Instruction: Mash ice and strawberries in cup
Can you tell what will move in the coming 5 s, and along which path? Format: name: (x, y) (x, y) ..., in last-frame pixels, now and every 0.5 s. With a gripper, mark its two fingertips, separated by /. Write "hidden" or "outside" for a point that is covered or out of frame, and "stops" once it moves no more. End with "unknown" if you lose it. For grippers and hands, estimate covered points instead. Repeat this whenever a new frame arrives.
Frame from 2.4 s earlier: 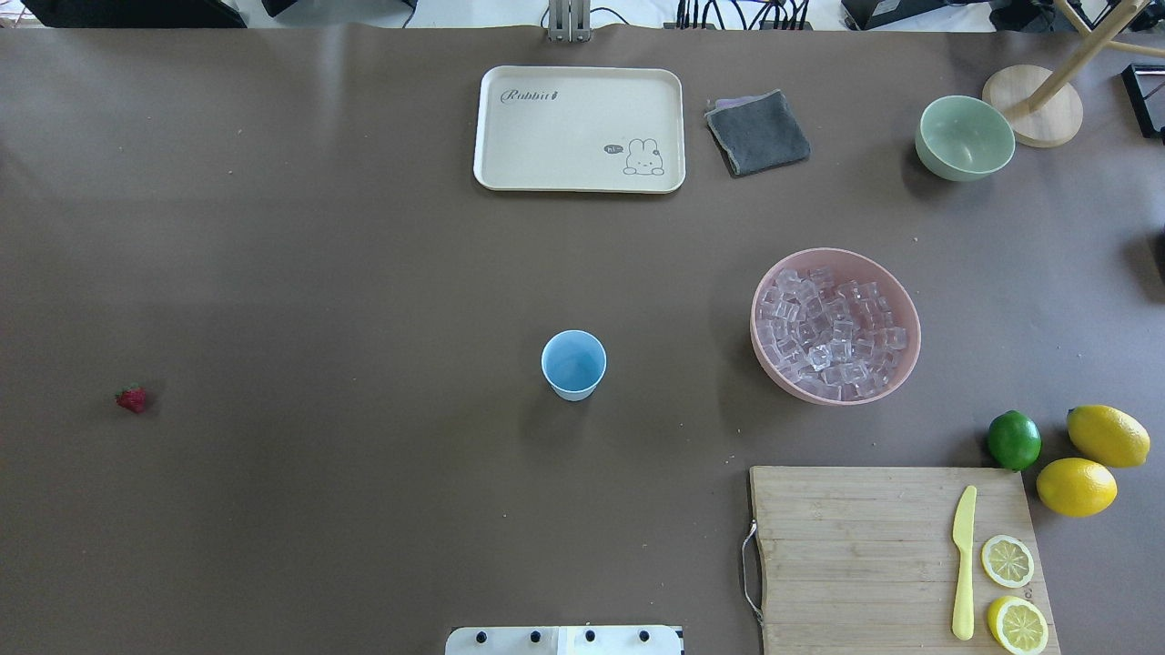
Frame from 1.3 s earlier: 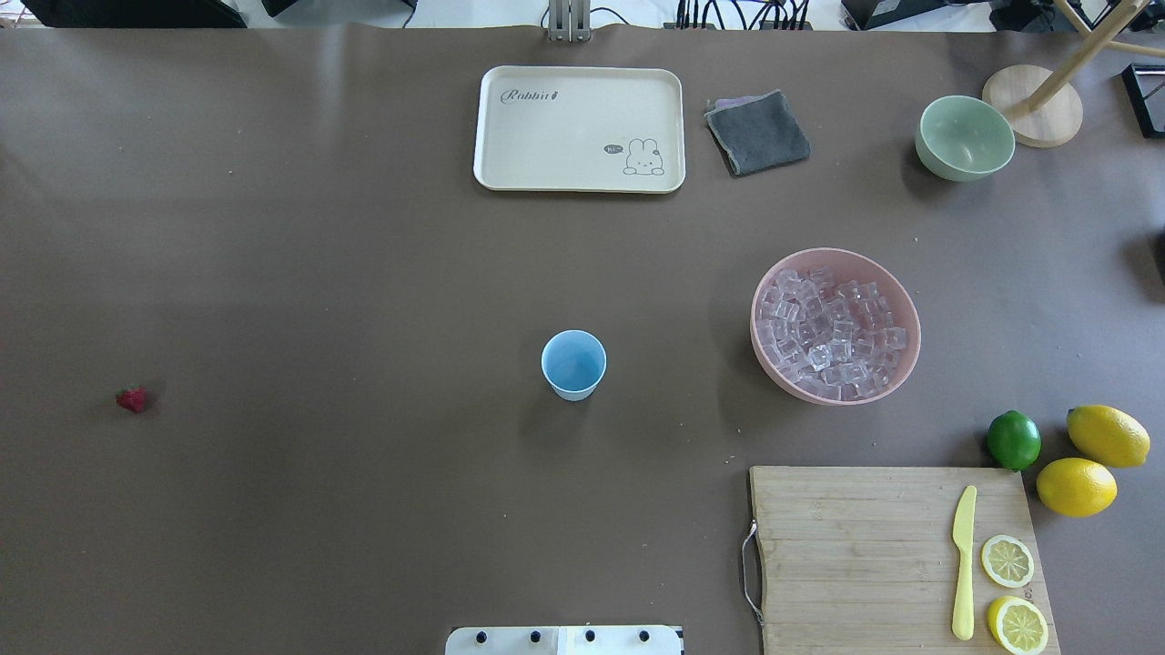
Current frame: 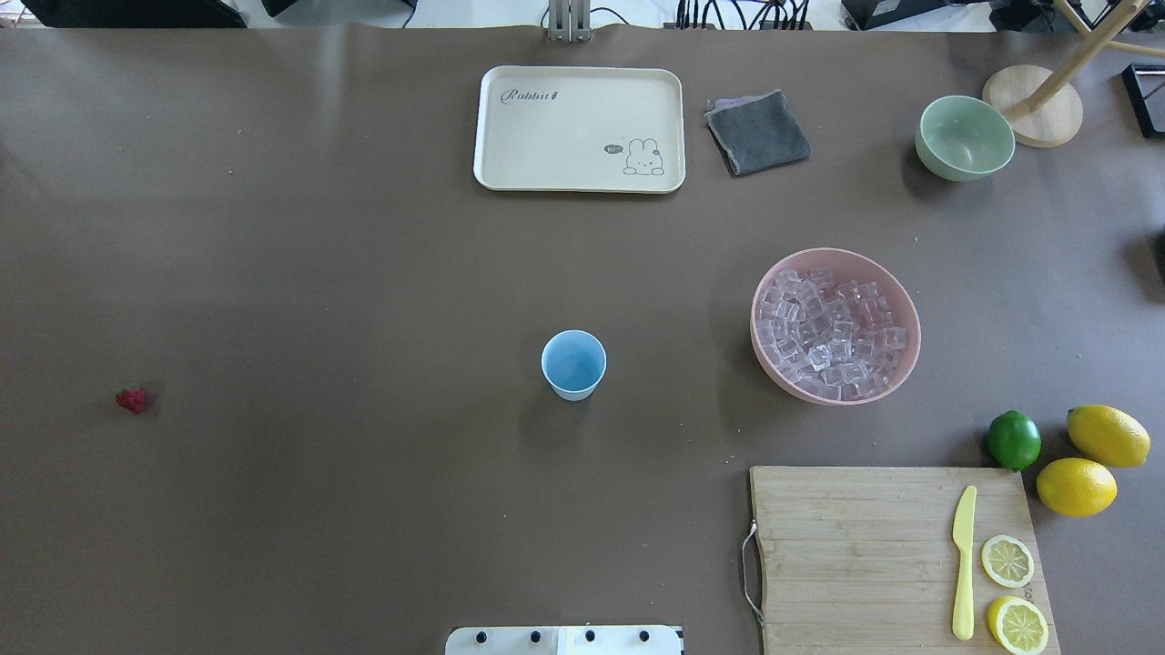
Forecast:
robot's right gripper: outside (1144, 114)/outside (1106, 108)/outside (1090, 74)/outside (1033, 77)/(1109, 65) (904, 130)/(977, 122) (824, 231)/(895, 220) (851, 280)/(924, 271) (835, 282)/(909, 277) (813, 311)/(886, 303) (806, 333)/(876, 323)

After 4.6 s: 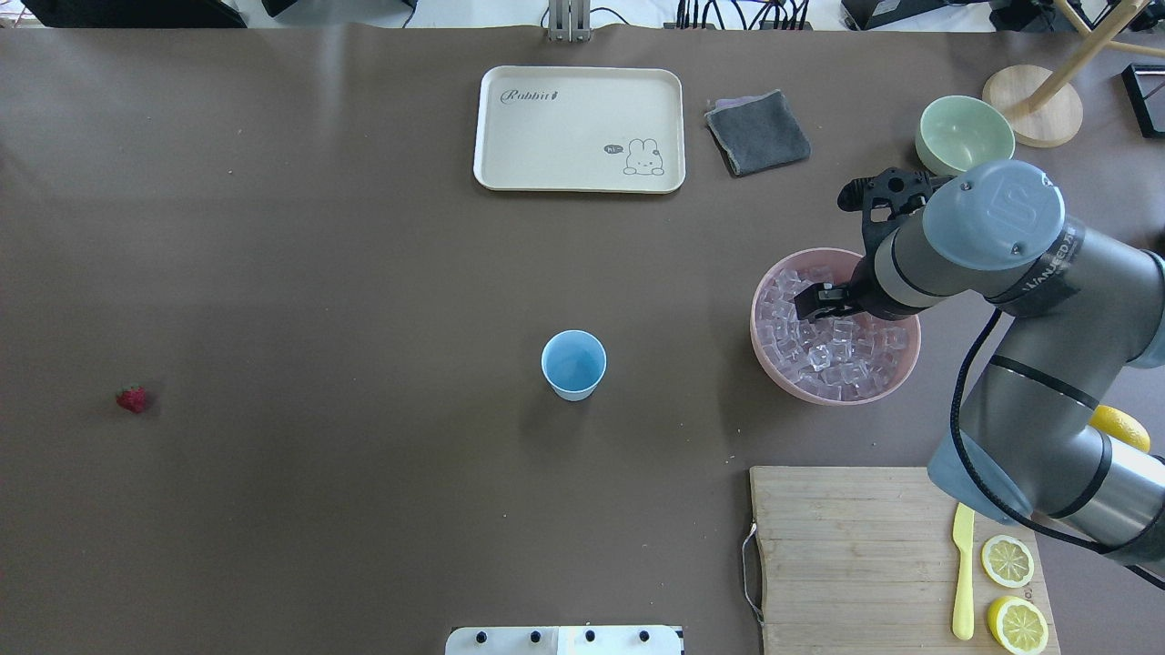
clear ice cube: (819, 357) (819, 357) (819, 357) (816, 353) (812, 340) (824, 307) (817, 267) (769, 244) (685, 244) (621, 280) (585, 312)
robot's right gripper: (811, 316)/(883, 307) (806, 334)/(876, 324) (808, 343)/(875, 332) (810, 350)/(869, 343) (813, 346)/(848, 344) (834, 316)/(859, 316) (835, 280)/(861, 281) (775, 238)/(802, 238) (679, 236)/(706, 236) (614, 278)/(639, 274) (573, 307)/(598, 301)

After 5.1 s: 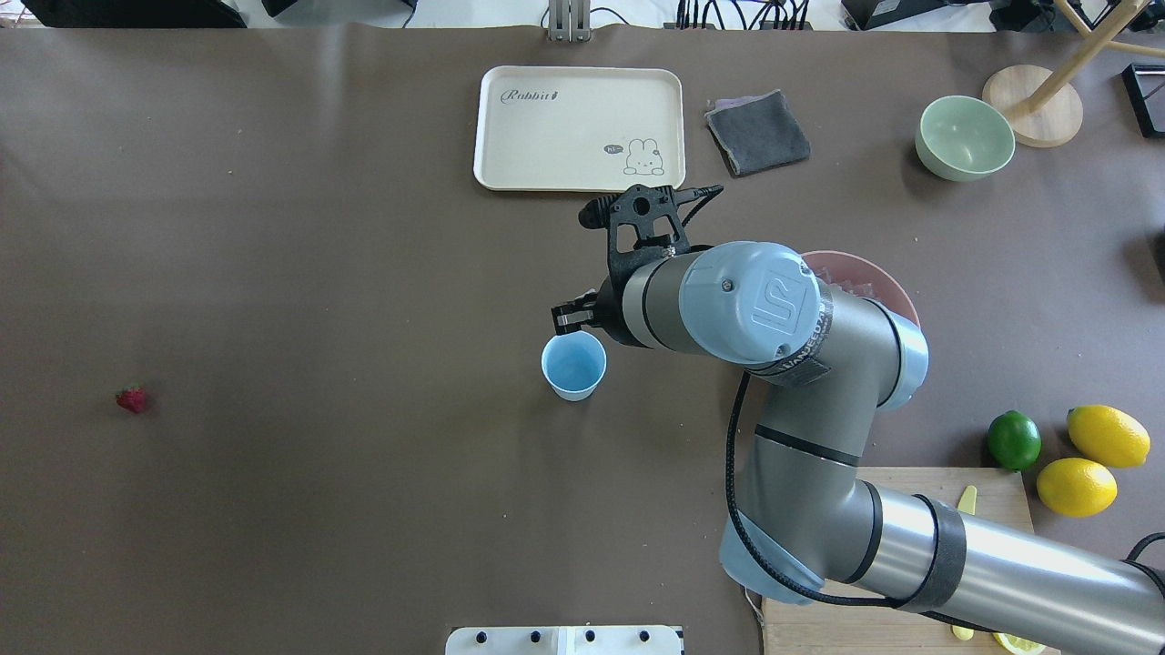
clear ice cube: (575, 320) (573, 337) (567, 356) (565, 366) stops
robot's right gripper: (573, 309)/(597, 303) (574, 321)/(598, 314) (565, 345)/(588, 337) (548, 351)/(592, 333) (548, 327)/(615, 303) (624, 245)/(691, 233) (680, 206)/(748, 204) (736, 208)/(800, 208) (764, 201)/(830, 207) (794, 232)/(861, 227) (771, 287)/(836, 275)

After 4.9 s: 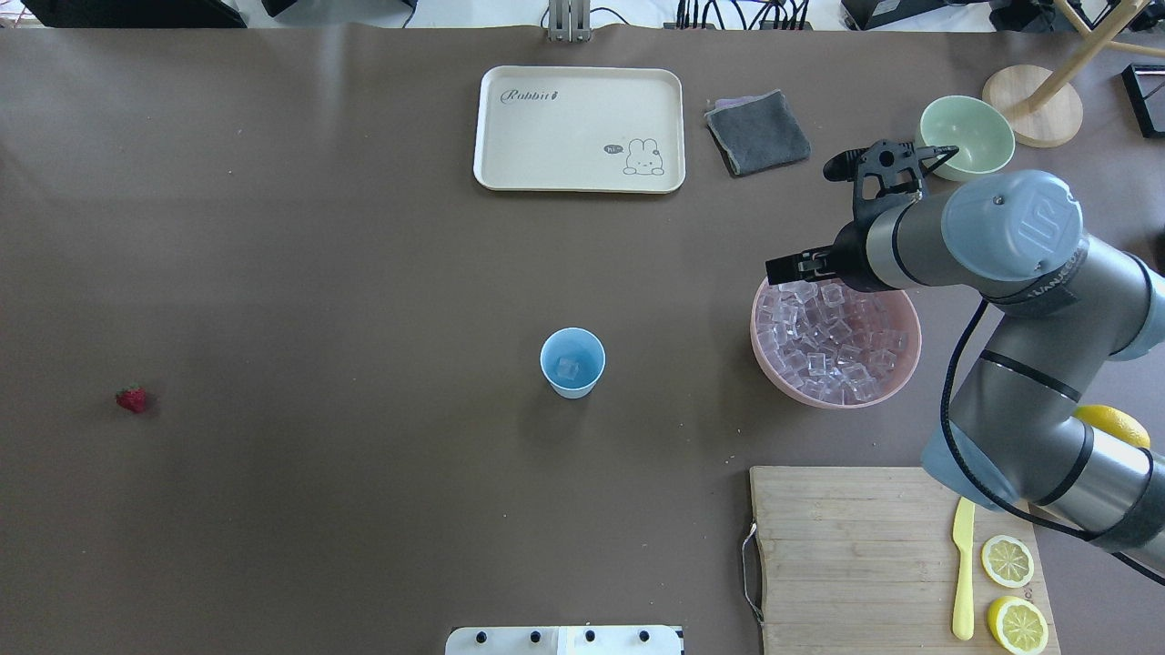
robot's right gripper: (775, 273)/(841, 262) (769, 307)/(829, 293) (765, 319)/(821, 304) (766, 321)/(818, 305) (780, 315)/(806, 308) (811, 301)/(811, 301) (823, 317)/(851, 311) (802, 338)/(868, 327) (797, 347)/(863, 339) (793, 359)/(854, 352) (795, 365)/(838, 359)

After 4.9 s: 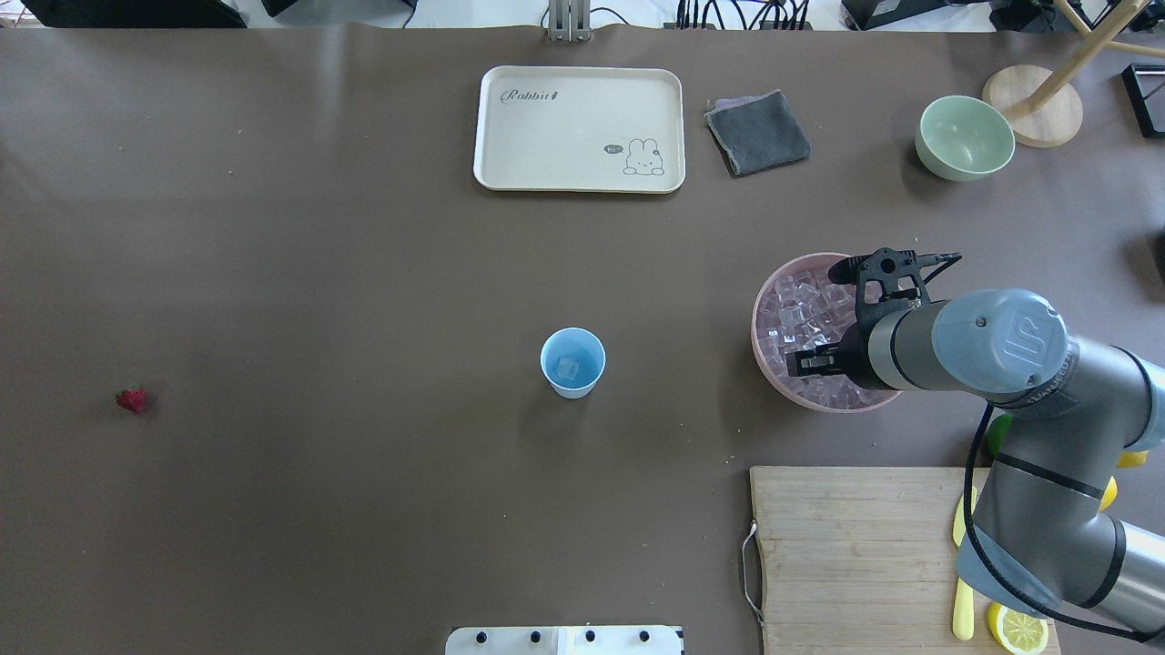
clear ice cube: (815, 333) (815, 333) (815, 333) (815, 333) (818, 327) (822, 316) (825, 284) (764, 236) (673, 235) (616, 268) (572, 294)
robot's right gripper: (795, 364)/(840, 358) (797, 364)/(840, 358) (815, 337)/(840, 334) (801, 347)/(848, 340) (803, 355)/(842, 348) (814, 332)/(830, 329) (813, 301)/(829, 299) (753, 254)/(770, 252) (663, 254)/(679, 251) (607, 285)/(624, 281) (557, 313)/(574, 308)

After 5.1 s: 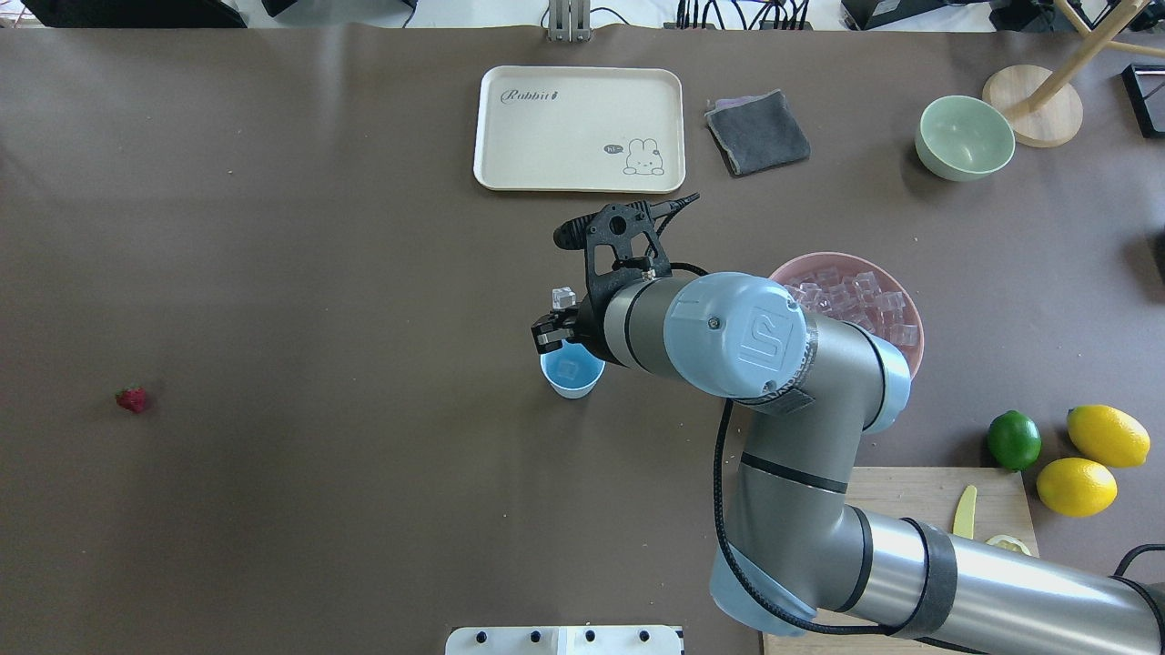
clear ice cube: (562, 300) (566, 315) (566, 335) hidden hidden (566, 358) stops
robot's right gripper: (555, 317)/(572, 312) (559, 333)/(575, 327) (561, 352)/(577, 346) (548, 355)/(596, 335) (566, 295)/(634, 272) (659, 207)/(725, 193) (758, 195)/(818, 185) (850, 262)/(909, 245) (848, 305)/(908, 282) (823, 346)/(886, 318) (808, 368)/(871, 336)

